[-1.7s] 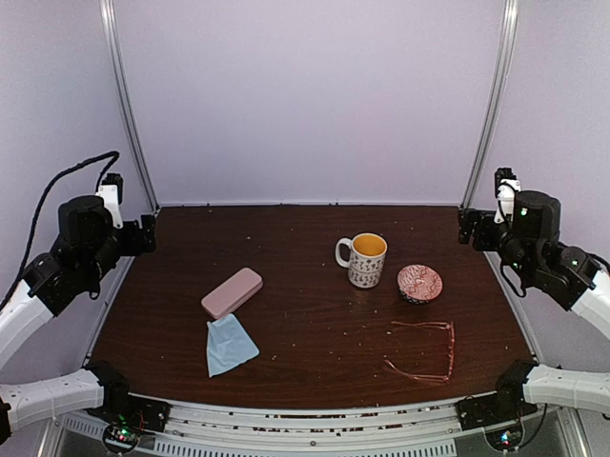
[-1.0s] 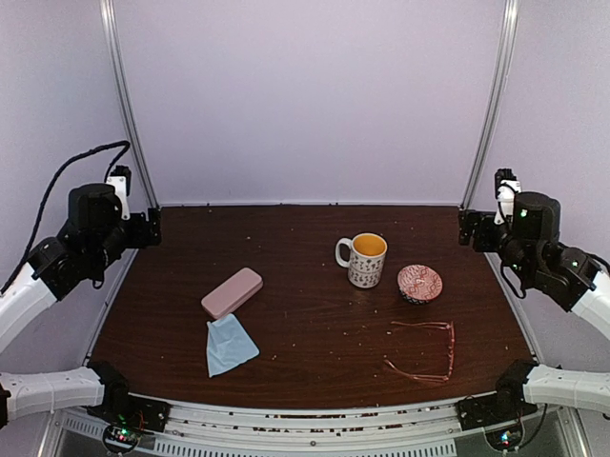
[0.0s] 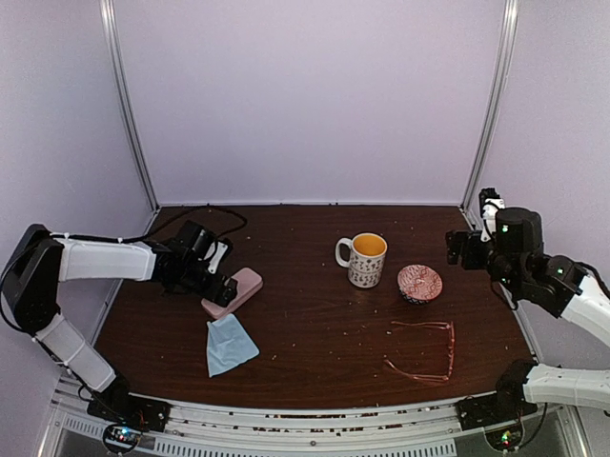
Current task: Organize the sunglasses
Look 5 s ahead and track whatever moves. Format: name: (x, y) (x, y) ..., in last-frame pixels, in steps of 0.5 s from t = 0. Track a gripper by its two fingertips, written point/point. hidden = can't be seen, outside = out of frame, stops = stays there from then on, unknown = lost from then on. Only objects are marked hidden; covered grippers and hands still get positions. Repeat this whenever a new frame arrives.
pink glasses case: (232, 292) (232, 292) (237, 290) (263, 280) (290, 270) (303, 272) (306, 274) (306, 269) (309, 278) (310, 283) (311, 284)
robot's left gripper: (206, 280)/(235, 295) (219, 287)/(245, 304) (221, 292)/(240, 304) (247, 269)/(268, 283) (277, 270)/(293, 284) (294, 276)/(305, 289) (299, 277)/(307, 290) (299, 274)/(307, 286) (303, 283)/(309, 295) (305, 287)/(309, 300) (305, 287)/(310, 299)
robot's right gripper: (446, 235)/(485, 236) (444, 237)/(482, 238) (442, 238)/(480, 239) (407, 240)/(443, 236) (330, 276)/(353, 258) (316, 275)/(331, 256) (313, 274)/(319, 257) (317, 266)/(318, 258) (312, 270)/(313, 258) (313, 270)/(311, 259) (316, 277)/(313, 263)

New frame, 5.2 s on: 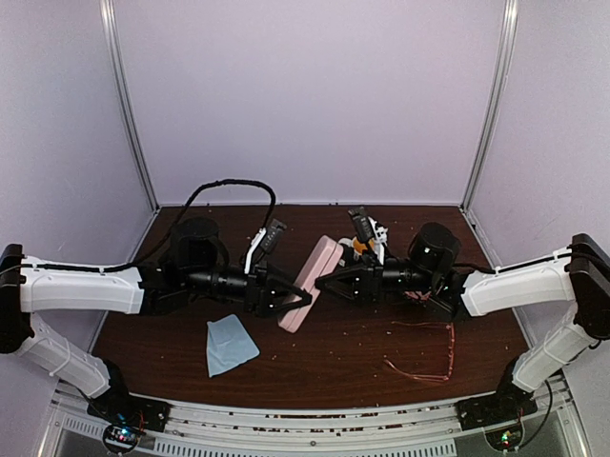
pink glasses case: (311, 284) (313, 283) (316, 282) (317, 287) (318, 289) (318, 289) (318, 289) (314, 290) (290, 299) (281, 310) (296, 326)
robot's left gripper: (305, 287)/(310, 299) (308, 286)/(312, 298) (310, 285)/(312, 298) (311, 291)/(311, 301) (310, 289)/(310, 299) (308, 287)/(310, 296) (305, 286)/(308, 294) (301, 283)/(306, 290) (261, 291)/(277, 287) (265, 286)/(272, 285) (271, 295)/(295, 303)
robot's right gripper: (317, 281)/(314, 267) (318, 280)/(315, 268) (323, 281)/(319, 267) (329, 290)/(322, 275) (330, 290)/(323, 276) (331, 291)/(325, 278) (330, 293)/(325, 281) (330, 296)/(326, 284) (338, 287)/(338, 287) (318, 278)/(325, 272) (322, 278)/(345, 276)

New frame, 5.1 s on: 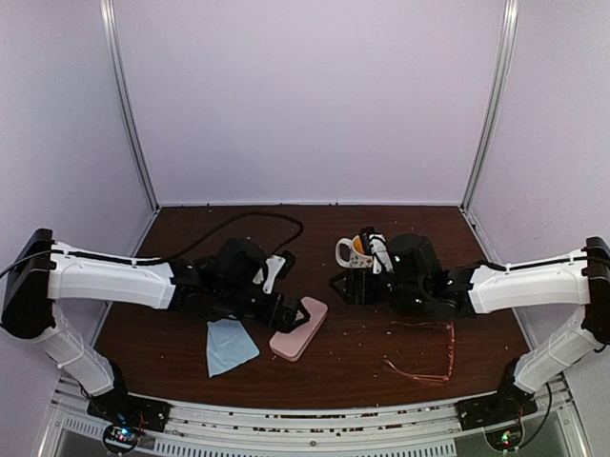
pink glasses case: (298, 328) (298, 328) (298, 321) (293, 284) (297, 285) (301, 287) (298, 289) stops
robot's left gripper: (278, 305)/(308, 317) (282, 324)/(312, 344) (284, 325)/(306, 341) (277, 291)/(298, 301) (284, 292)/(304, 301) (284, 294)/(304, 303) (282, 295)/(301, 304) (280, 297)/(299, 306) (281, 295)/(299, 304) stops
robot's right gripper: (331, 281)/(355, 280) (356, 284)/(381, 284) (354, 286)/(378, 285) (329, 288)/(348, 285) (314, 285)/(331, 285) (313, 282)/(327, 283) (314, 282)/(325, 284) (313, 285)/(323, 288) (312, 282)/(322, 287) stops

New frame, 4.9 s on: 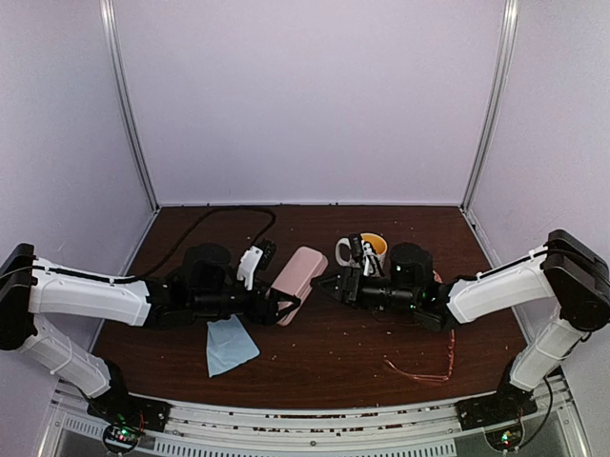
pink glasses case: (296, 286) (296, 286) (295, 287) (298, 288) (300, 291) (305, 290) (308, 291) (310, 295) stops
robot's left gripper: (281, 292)/(300, 303) (280, 291)/(299, 302) (280, 291)/(298, 303) (282, 290)/(300, 304) (284, 294)/(303, 309) (289, 291)/(310, 306) (290, 291)/(312, 308) (283, 289)/(312, 311) (292, 293)/(322, 317) (286, 291)/(315, 315) (285, 290)/(311, 312)
robot's right gripper: (313, 281)/(321, 287) (312, 280)/(319, 286) (314, 282)/(320, 288) (314, 281)/(319, 288) (313, 282)/(315, 286) (317, 281)/(319, 284) (318, 283)/(319, 285) (319, 289)/(321, 291) stops

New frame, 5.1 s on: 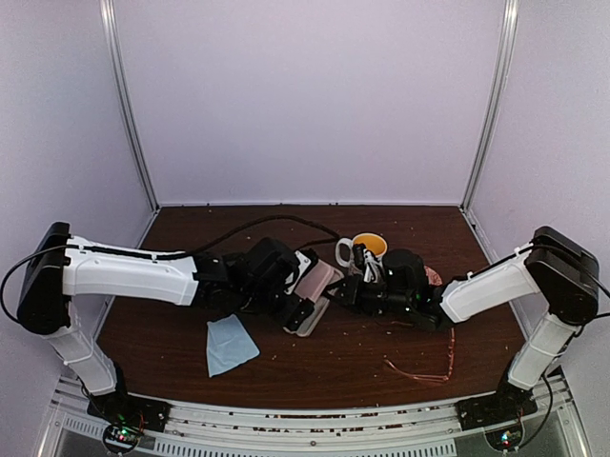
pink glasses case: (309, 298) (301, 302) (304, 305) (304, 302) (301, 298) (293, 294) (289, 299) (286, 304) stops
robot's left gripper: (284, 289)/(310, 310) (254, 273)/(281, 290) (259, 276)/(290, 293) (273, 298)/(289, 306) (281, 296)/(284, 298) (273, 286)/(276, 288) (268, 288)/(270, 291) (271, 288)/(274, 293) (269, 278)/(279, 295) (219, 286)/(239, 301) (202, 338)/(218, 343)
robot's right gripper: (322, 293)/(325, 294) (323, 300)/(326, 301) (325, 302)/(327, 303) (325, 301)/(327, 302) (323, 298)/(326, 300) (317, 290)/(328, 298) (338, 298)/(353, 305) (347, 301)/(364, 306) (347, 303)/(364, 308) (346, 301)/(365, 303) (330, 314)/(350, 314)

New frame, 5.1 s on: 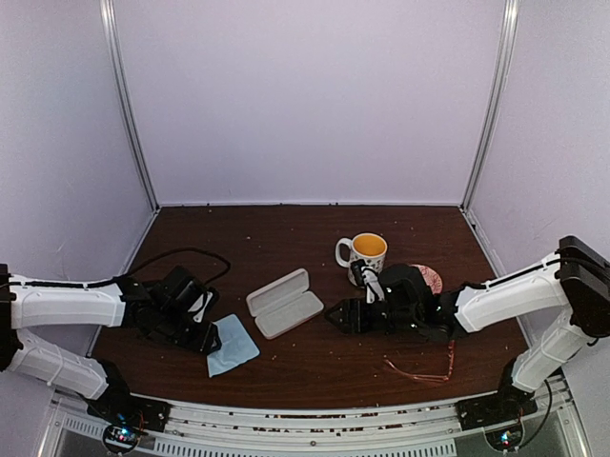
light blue cleaning cloth: (229, 346) (239, 353) (251, 363) (252, 364) (252, 364) (252, 364) (252, 364) (252, 363) (263, 363) (301, 373) (327, 369)
robot's left gripper: (207, 342)/(221, 346) (231, 353)/(242, 357) (250, 373)/(265, 381) (221, 329)/(242, 336) (209, 318)/(232, 322) (211, 319)/(234, 324) (213, 320)/(236, 325) (215, 321)/(238, 326) (224, 327)/(244, 335) (251, 334)/(267, 349) (294, 323)/(306, 336)
robot's right gripper: (326, 315)/(346, 314) (318, 321)/(338, 319) (313, 323)/(333, 321) (282, 346)/(299, 339) (272, 361)/(287, 352) (275, 363)/(287, 354) (274, 362)/(283, 355) (279, 358)/(283, 355) (297, 359)/(297, 359) (331, 375)/(331, 375) (358, 357)/(358, 357)

